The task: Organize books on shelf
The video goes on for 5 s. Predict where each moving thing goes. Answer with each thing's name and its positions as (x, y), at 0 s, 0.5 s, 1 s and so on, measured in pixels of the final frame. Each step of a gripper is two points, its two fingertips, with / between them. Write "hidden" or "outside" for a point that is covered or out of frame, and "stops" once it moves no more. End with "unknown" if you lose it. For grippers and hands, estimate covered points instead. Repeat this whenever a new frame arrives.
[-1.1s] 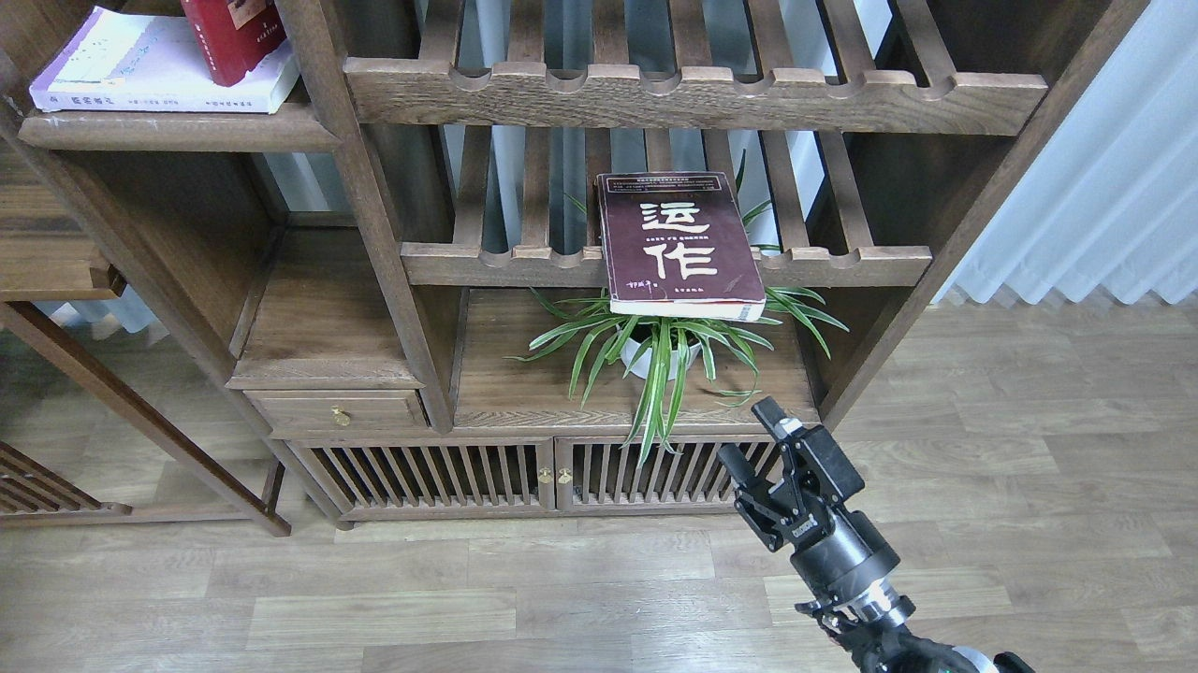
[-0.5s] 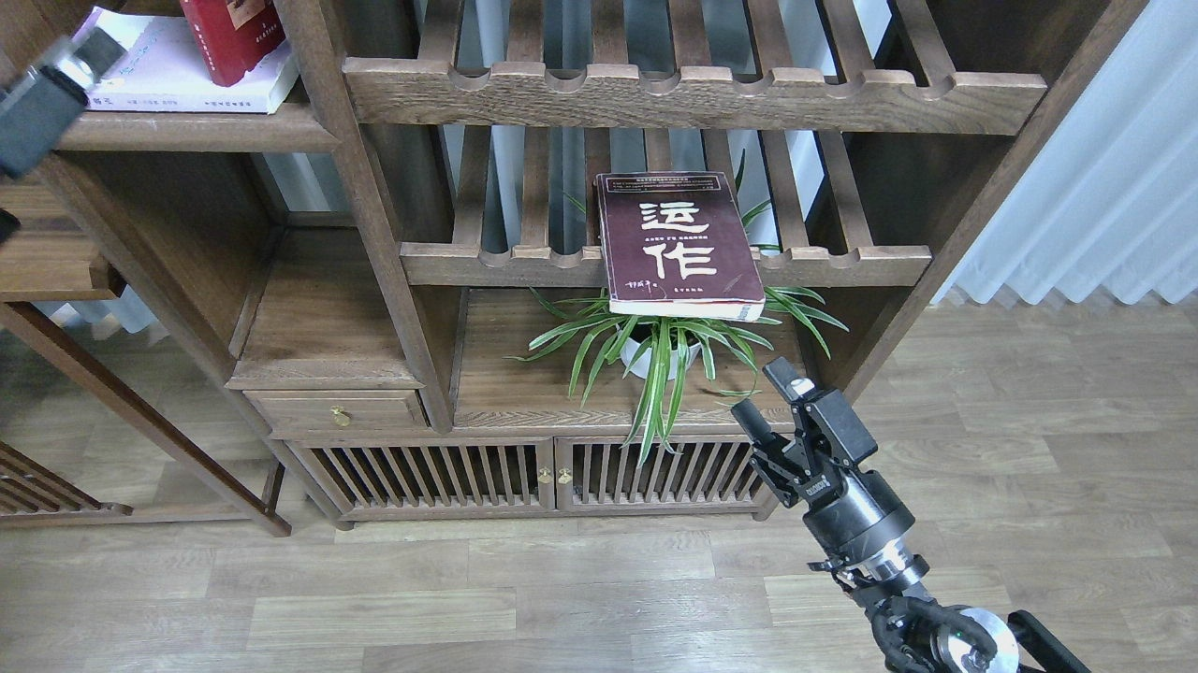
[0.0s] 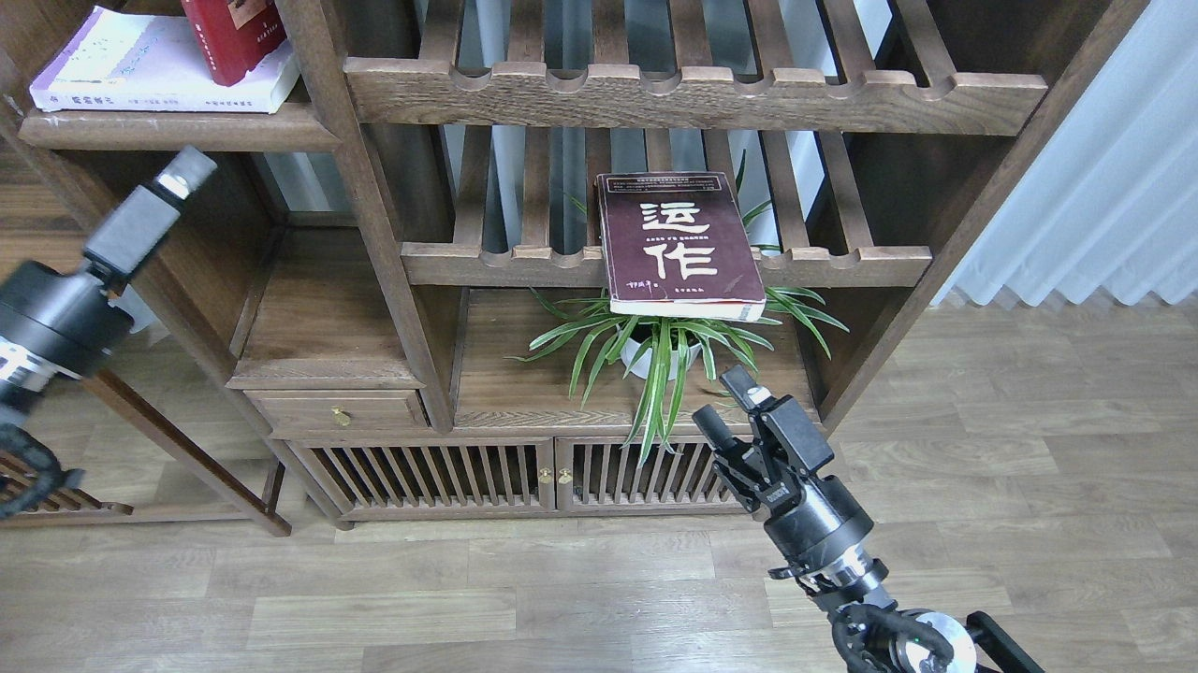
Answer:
maroon book with white Chinese characters: (678, 243) (678, 243) (678, 243) (678, 243) (677, 240) (670, 233) (621, 310) (589, 375) (570, 397) (552, 418) (526, 418)
robot's left gripper: (167, 122)/(256, 195) (230, 197)/(313, 260) (268, 275)/(345, 332) (269, 290)/(346, 344) (268, 287)/(347, 341) (283, 290)/(364, 343) (361, 348)/(436, 397) (430, 373)/(498, 416) (490, 392)/(529, 416) (506, 398)/(514, 403) (482, 390)/(489, 394)
robot's right gripper: (740, 370)/(669, 415) (700, 321)/(628, 369) (644, 337)/(583, 388) (699, 301)/(644, 337) (682, 291)/(678, 293) (667, 273)/(664, 274) (628, 373)/(625, 375) (601, 441)/(599, 444) (572, 458)/(569, 461) (573, 467)/(564, 475) (584, 473)/(522, 546)

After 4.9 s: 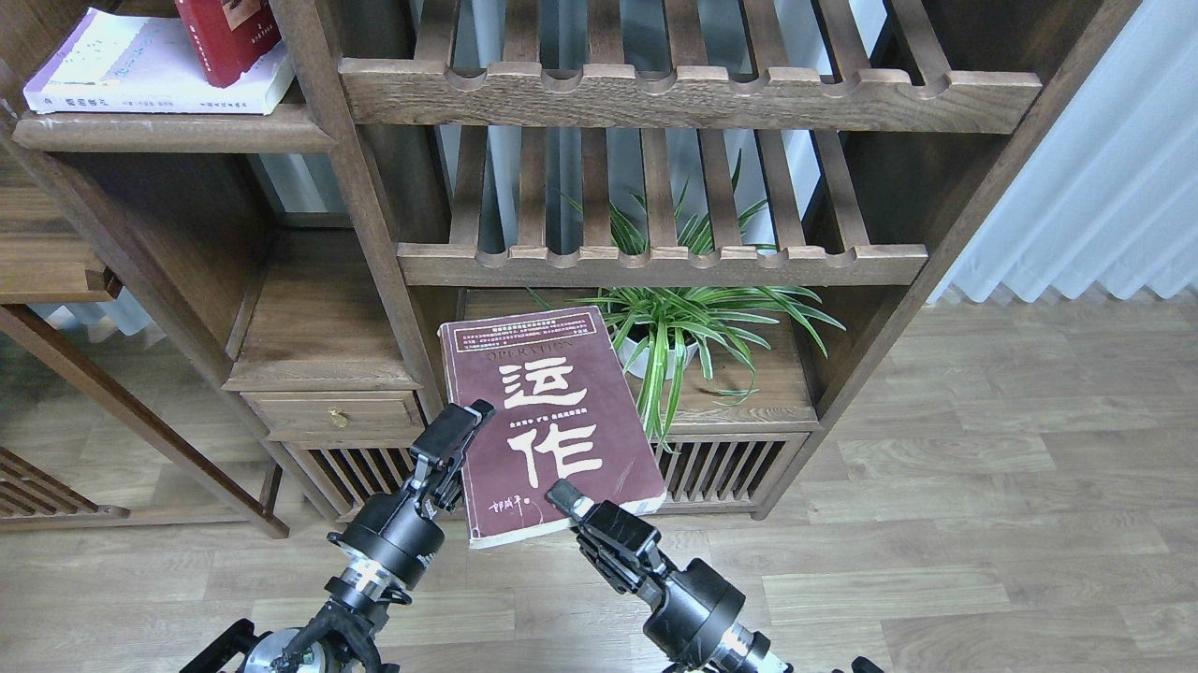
maroon book with white Chinese characters: (548, 424) (414, 383) (259, 273) (135, 176) (16, 83) (23, 24) (35, 4) (84, 1) (137, 5) (162, 11) (174, 16)
robot's left gripper: (504, 393)/(511, 397) (368, 346)/(375, 351) (187, 225)/(197, 231) (38, 77)/(52, 87) outside outside outside outside outside outside outside

